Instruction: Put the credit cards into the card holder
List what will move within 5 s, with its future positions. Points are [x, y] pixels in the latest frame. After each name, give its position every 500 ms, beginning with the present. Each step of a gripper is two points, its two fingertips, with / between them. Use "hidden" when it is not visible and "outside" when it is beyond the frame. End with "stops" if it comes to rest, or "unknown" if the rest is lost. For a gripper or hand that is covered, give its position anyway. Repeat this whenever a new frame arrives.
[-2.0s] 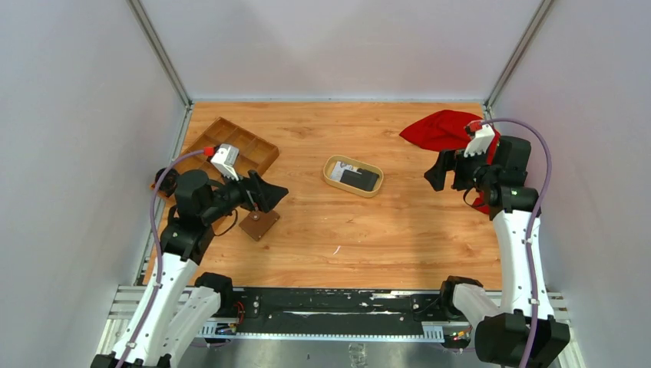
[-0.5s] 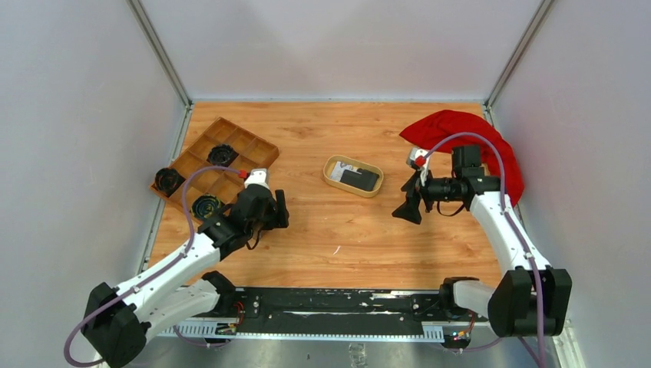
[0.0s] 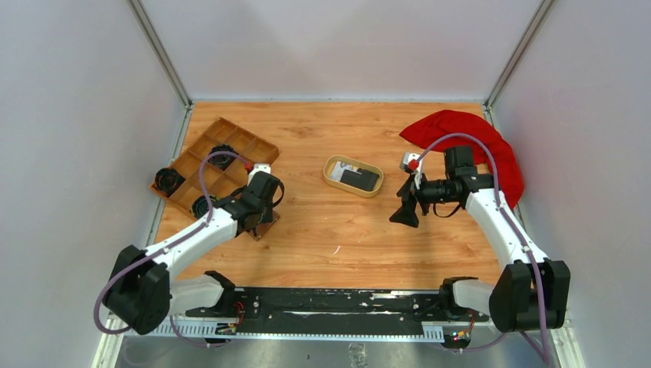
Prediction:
brown leather card holder: [258, 223] [258, 223] [258, 221] [262, 220] [285, 217] [313, 226] [322, 233] [325, 235] [326, 235] stops
robot's left gripper: [255, 212]/[265, 212] [249, 213]/[259, 215] [246, 211]/[260, 214] [255, 214]/[259, 214] [273, 213]/[275, 213] [319, 227]/[322, 226] [295, 205]/[316, 214] [300, 217]/[318, 229] [310, 215]/[326, 230] [319, 221]/[330, 233] [318, 217]/[328, 227]
robot's right gripper: [390, 219]/[396, 196] [389, 219]/[395, 197] [390, 220]/[395, 198] [390, 220]/[395, 197] [390, 219]/[396, 196] [385, 223]/[388, 203] [351, 231]/[352, 229] [337, 237]/[338, 236] stops

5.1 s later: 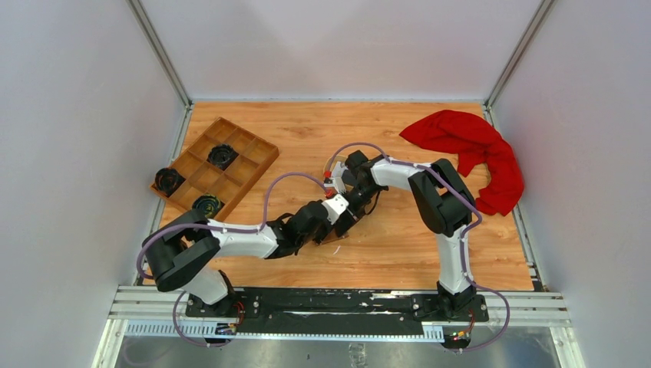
brown leather card holder: [328, 229] [322, 221] [319, 221] [318, 221] [318, 220] [317, 220] [316, 218] [316, 218] [317, 218] [318, 217] [320, 213]
robot's left gripper: [321, 217]/[328, 225] [316, 219]/[316, 219] [302, 221]/[310, 222] [290, 232]/[299, 230] [291, 234]/[299, 231] [295, 232]/[303, 230] stops
robot's right gripper: [339, 236]/[340, 235] [343, 238]/[344, 237] [345, 226]/[346, 219] [319, 222]/[320, 206] [318, 222]/[320, 207] [316, 220]/[318, 210] [317, 215]/[317, 215] [319, 218]/[319, 218] [315, 221]/[317, 208] [312, 216]/[314, 204] [314, 211]/[315, 207]

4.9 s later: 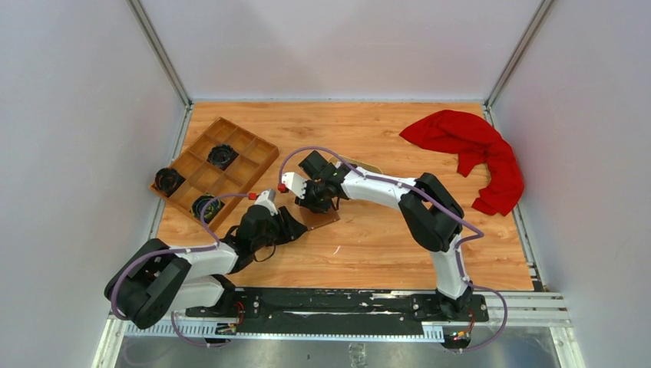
brown leather card holder: [319, 213] [323, 212] [323, 212] [325, 211] [325, 210] [325, 209] [327, 208] stops
robot's left gripper: [297, 230]/[305, 227] [295, 230]/[307, 227] [293, 231]/[305, 228] [294, 231]/[306, 228] [297, 228]/[309, 225] [303, 222]/[314, 219] [307, 216]/[316, 214] [313, 213]/[314, 213] stops
robot's right gripper: [314, 211]/[315, 207] [318, 209]/[318, 209] [317, 214]/[319, 203] [320, 213]/[323, 202] [323, 211]/[326, 199] [324, 209]/[326, 197] [325, 207]/[327, 199] [328, 202]/[330, 197] [331, 199]/[331, 199] [336, 196]/[336, 196] [330, 203]/[333, 195]

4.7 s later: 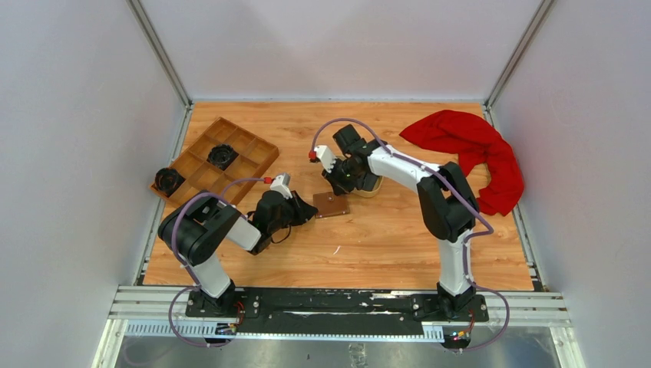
brown leather card holder: [331, 204] [331, 204] [330, 204] [329, 203] [329, 202] [330, 199] [339, 214] [345, 230] [346, 235] [348, 236] [352, 237]
robot's left gripper: [314, 212]/[315, 212] [315, 212]/[315, 212] [315, 213]/[315, 212] [316, 213]/[316, 213] [315, 214]/[316, 214] [309, 227]/[311, 227] [303, 218]/[311, 220] [315, 229]/[326, 232] [317, 223]/[329, 238] [335, 225]/[345, 245] [338, 230]/[340, 233]
robot's right gripper: [336, 195]/[336, 195] [328, 207]/[332, 197] [330, 200]/[331, 198] [330, 195]/[330, 195] [330, 183]/[330, 183] [326, 182]/[326, 182] [353, 200]/[353, 200] [354, 221]/[354, 221] stops

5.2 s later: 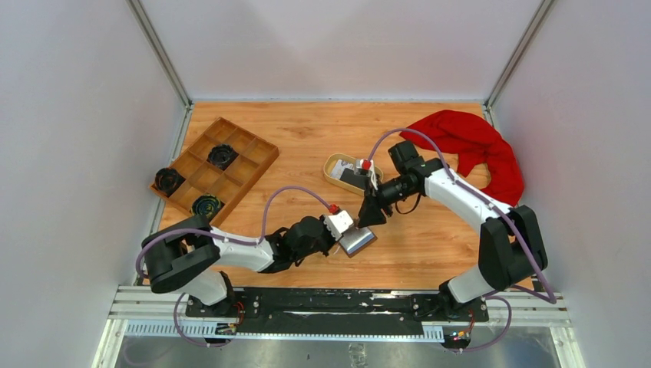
robot's right gripper: [359, 225]/[359, 216] [371, 221]/[371, 207] [368, 226]/[367, 219] [365, 224]/[365, 219] [373, 238]/[370, 220] [373, 234]/[372, 214] [371, 234]/[370, 214] [367, 229]/[367, 211] [360, 224]/[361, 209] [358, 226]/[359, 217] [358, 227]/[358, 227]

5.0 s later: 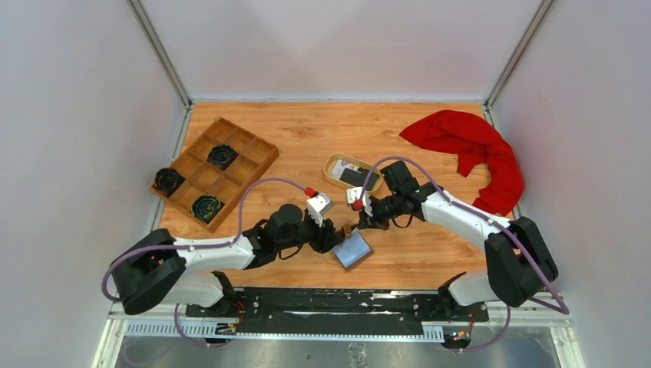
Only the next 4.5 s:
brown leather card holder: [350, 246] [346, 242] [347, 245] [344, 241] [342, 236] [339, 232] [333, 230] [334, 229] [337, 229] [341, 230]
robot's left gripper: [336, 230]/[343, 239] [324, 228]/[335, 251] [325, 222]/[337, 249] [332, 226]/[337, 236] [338, 234]/[338, 234] [326, 230]/[326, 230] [321, 227]/[321, 227] [321, 232]/[321, 232] [324, 234]/[326, 234] [328, 235]/[331, 235]
robot's right gripper: [358, 227]/[358, 227] [355, 224]/[355, 224] [357, 229]/[357, 229] [357, 230]/[357, 230] [359, 235]/[358, 221] [360, 224]/[360, 215] [350, 239]/[350, 236] [352, 235]/[353, 231] [353, 234]/[353, 226] [346, 238]/[347, 233]

